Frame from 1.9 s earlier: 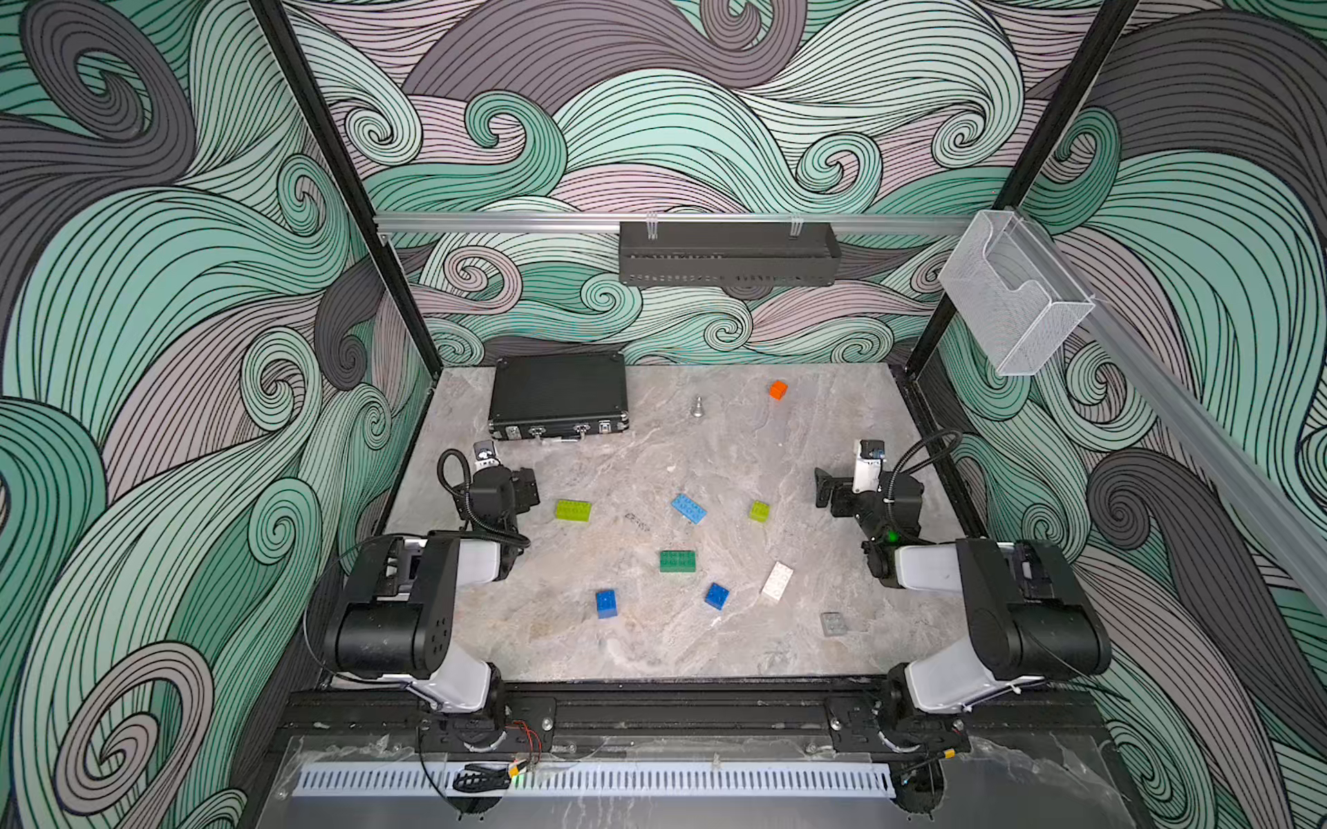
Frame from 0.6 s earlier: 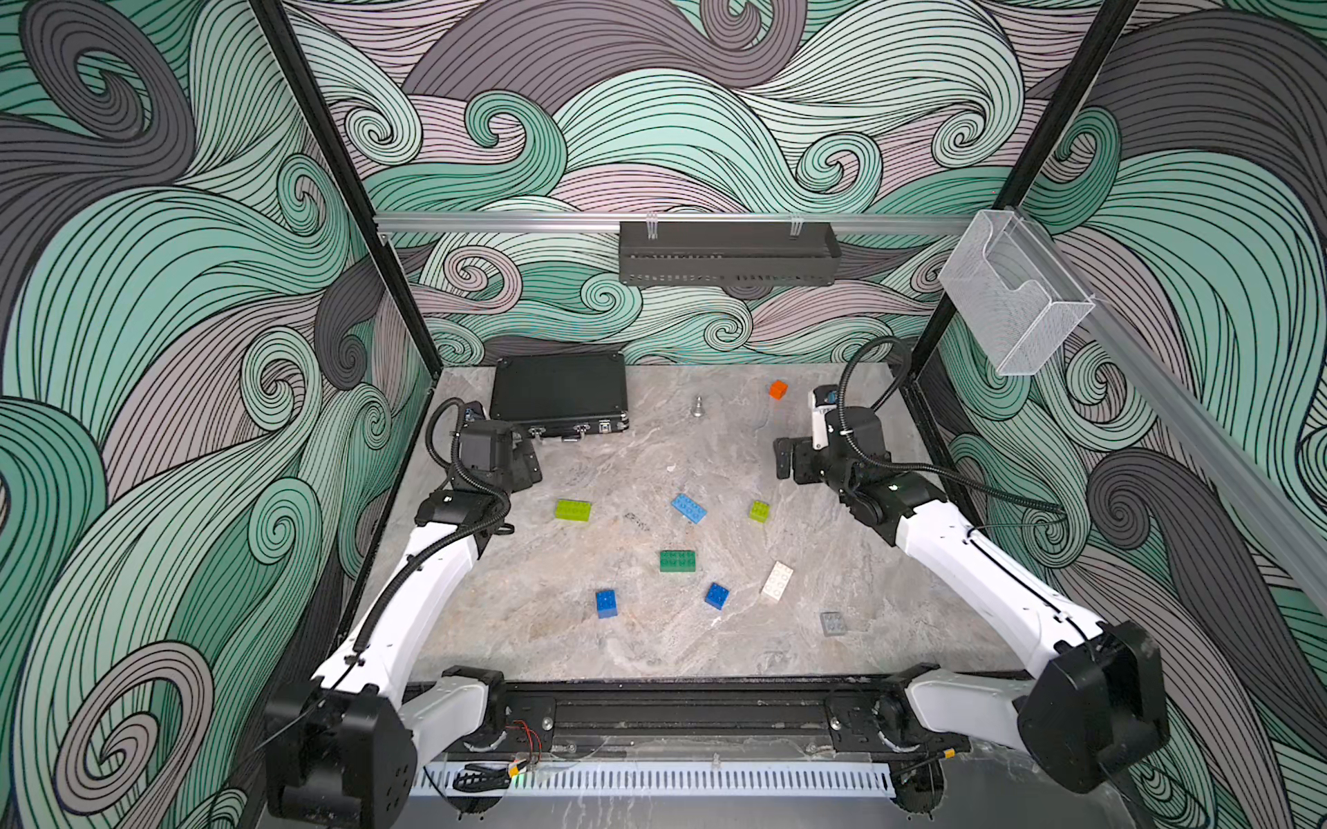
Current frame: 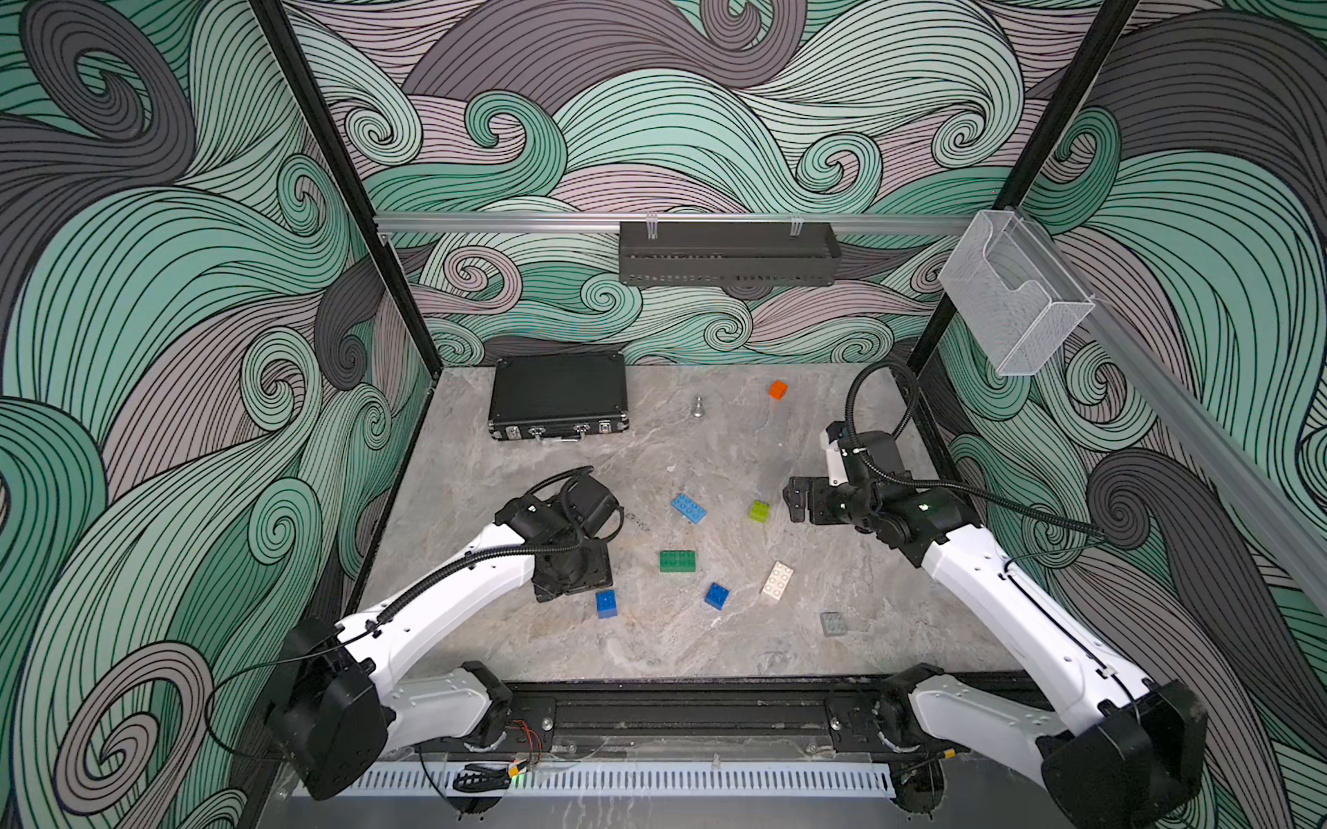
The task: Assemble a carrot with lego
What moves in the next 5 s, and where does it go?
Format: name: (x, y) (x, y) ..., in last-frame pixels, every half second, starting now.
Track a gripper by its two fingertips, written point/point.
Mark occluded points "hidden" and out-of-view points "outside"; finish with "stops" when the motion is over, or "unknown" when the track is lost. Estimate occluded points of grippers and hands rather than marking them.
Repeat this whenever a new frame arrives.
blue lego brick: (605, 603) (605, 603) (609, 603) (620, 591) (638, 547) (643, 535) stops
robot's left gripper: (561, 587)/(602, 577) (584, 606)/(624, 596) (598, 607)/(623, 602) (610, 601)/(627, 598) (638, 541)/(654, 541) (635, 534)/(655, 534) (620, 522)/(663, 520) (537, 540)/(581, 525) stops
robot's right gripper: (785, 493)/(838, 492) (788, 500)/(841, 501) (788, 500)/(842, 501) (790, 498)/(843, 500) (789, 505)/(842, 509) (787, 507)/(839, 512) (764, 523)/(814, 526) (671, 558)/(721, 549) (658, 558)/(703, 553) (661, 560)/(690, 558) (652, 533)/(683, 533)

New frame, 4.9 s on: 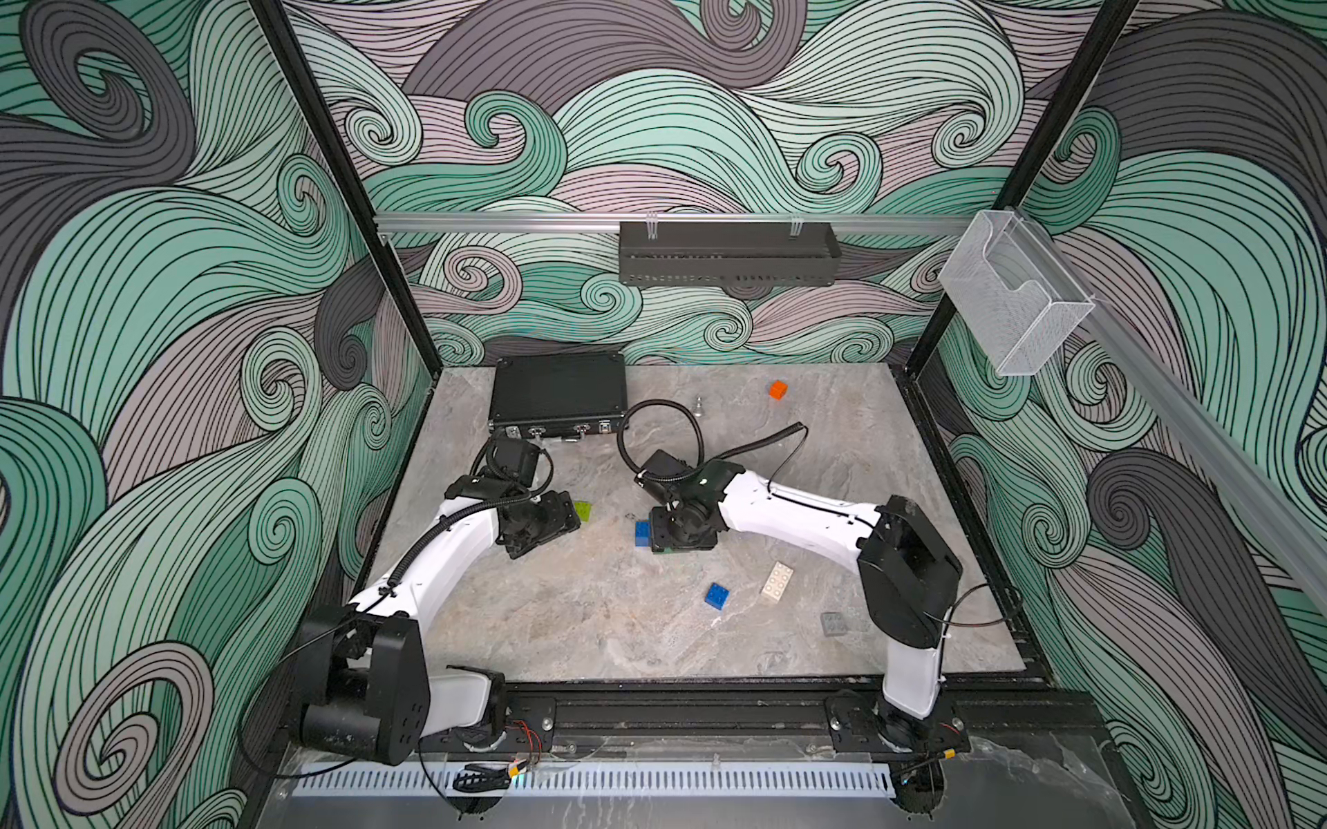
blue lego brick: (643, 535) (643, 535) (643, 535) (643, 535) (643, 535) (644, 535) (646, 535) (653, 538) (667, 551) (678, 562) (681, 564)
dark green lego brick: (678, 541) (656, 522) (648, 519) (647, 524) (647, 526) (647, 526) (648, 526) (655, 530) (669, 542) (680, 553) (682, 555)
robot's right gripper: (656, 541)/(687, 540) (627, 512)/(658, 514) (626, 518)/(656, 520) (627, 522)/(657, 524) (629, 523)/(659, 524) (630, 524)/(660, 524) (633, 524)/(663, 525) (634, 527)/(663, 524) (657, 545)/(687, 544) (664, 553)/(695, 555) (666, 553)/(697, 555)

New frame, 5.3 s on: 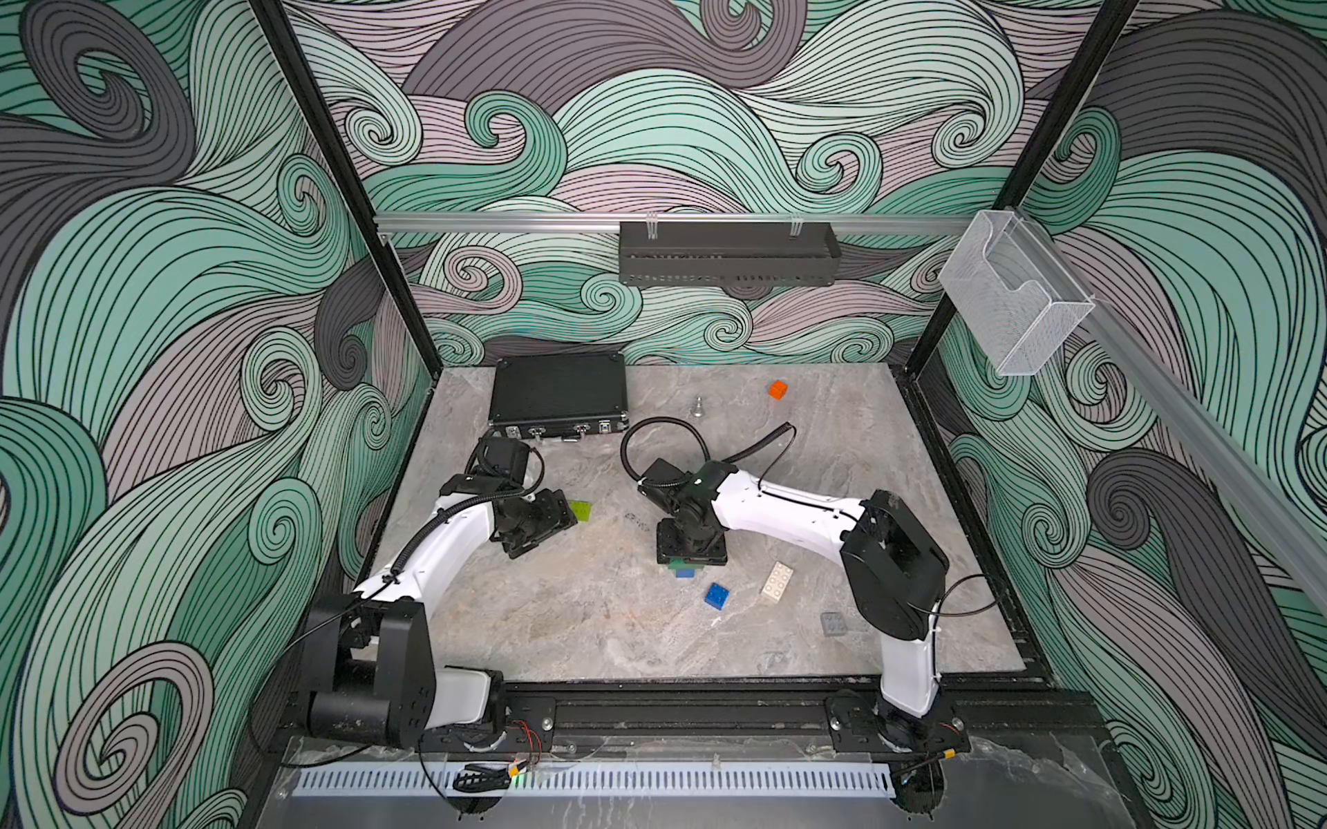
white lego brick: (777, 580) (777, 580) (777, 580) (774, 578) (770, 573) (771, 570) (776, 567) (768, 560) (725, 538) (697, 549) (696, 551)
robot's left gripper: (539, 542)/(575, 521) (539, 541)/(576, 520) (550, 540)/(587, 522) (550, 539)/(587, 520) (550, 539)/(587, 521) (553, 537)/(591, 519) (557, 535)/(594, 517) stops
robot's right gripper: (667, 559)/(704, 560) (667, 557)/(716, 557) (740, 550)/(789, 562) (737, 569)/(780, 600) (718, 537)/(758, 567) (744, 567)/(796, 578) (751, 572)/(792, 578) (753, 569)/(785, 574) (693, 537)/(725, 537) (678, 554)/(710, 551) (679, 556)/(711, 553)

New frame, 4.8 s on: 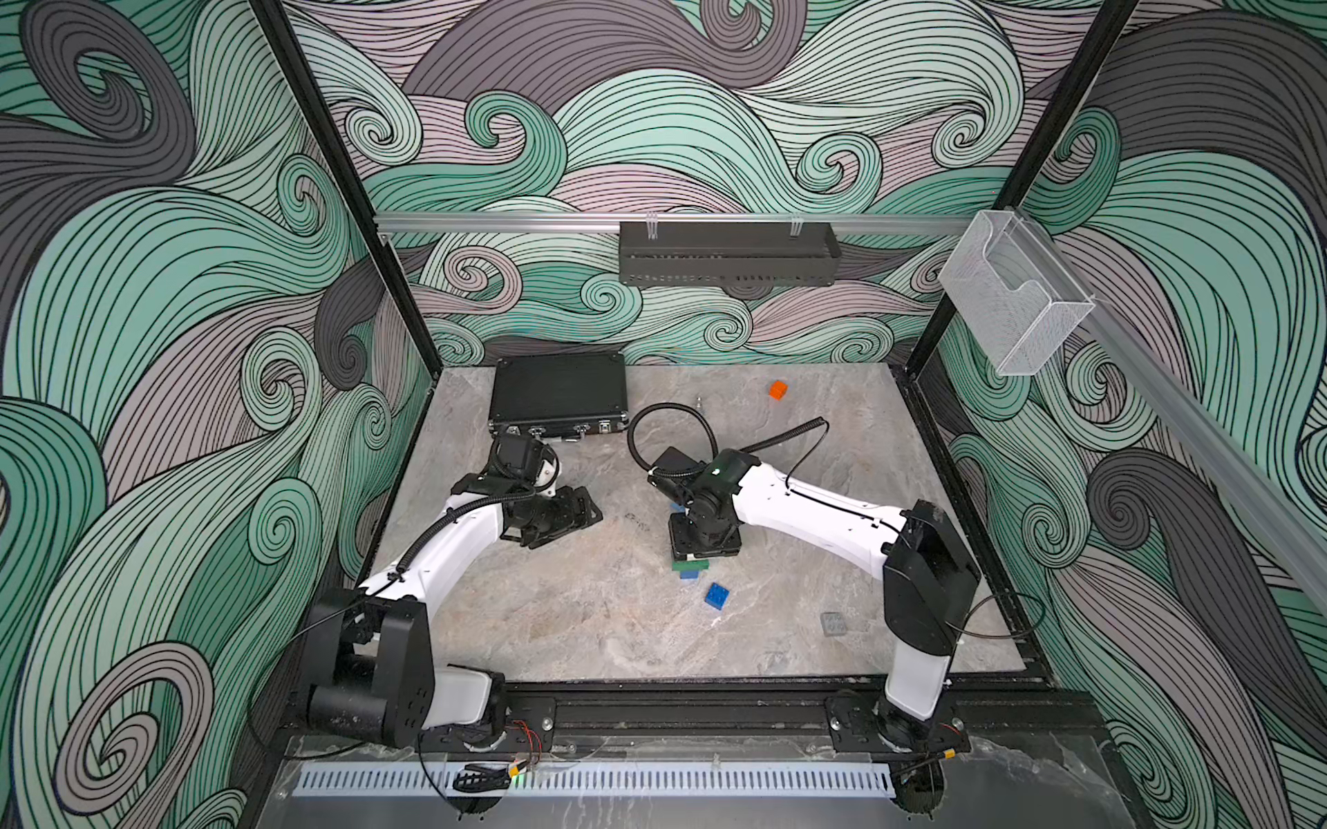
robot's left gripper: (566, 532)/(602, 518) (566, 532)/(602, 518) (566, 531)/(602, 517) (566, 532)/(602, 517) (566, 532)/(601, 518) (566, 532)/(601, 518) (565, 532)/(601, 518) (559, 527)/(597, 513) (553, 506)/(602, 508) stops
robot's right gripper: (680, 554)/(713, 551) (677, 559)/(709, 555) (675, 559)/(707, 556) (676, 559)/(708, 556) (675, 561)/(707, 558) (675, 560)/(707, 556) (676, 564)/(715, 559) (670, 562)/(723, 556) (695, 531)/(752, 533) (701, 551)/(752, 563) (680, 543)/(725, 559)

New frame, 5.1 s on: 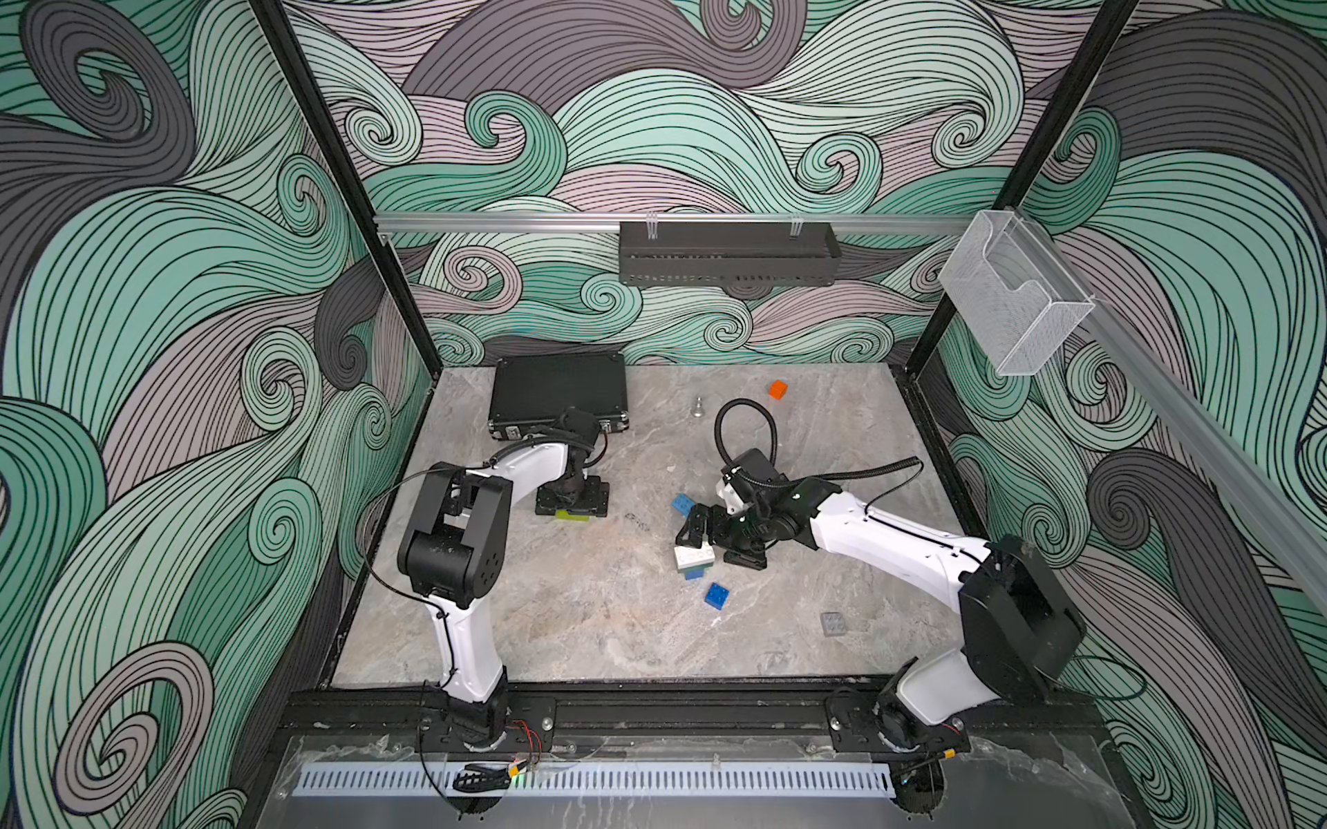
long lime green lego brick: (572, 510) (574, 510) (576, 510) (576, 510) (576, 510) (578, 510) (578, 510) (597, 514) (644, 528) (690, 543) (688, 550)
robot's left gripper: (557, 513)/(600, 514) (560, 514)/(600, 514) (561, 514)/(601, 514) (562, 515)/(601, 515) (562, 516)/(599, 516) (560, 516)/(596, 516) (564, 515)/(595, 514) (572, 508)/(605, 507) (636, 524)/(674, 521) (671, 548)/(709, 547) (670, 552)/(707, 553)
robot's right gripper: (678, 541)/(722, 558) (669, 541)/(712, 558) (668, 546)/(710, 565) (664, 547)/(706, 568) (663, 548)/(703, 569) (664, 551)/(706, 572) (666, 552)/(707, 573) (692, 538)/(735, 559) (737, 542)/(779, 563) (753, 544)/(792, 570) (752, 548)/(790, 575)

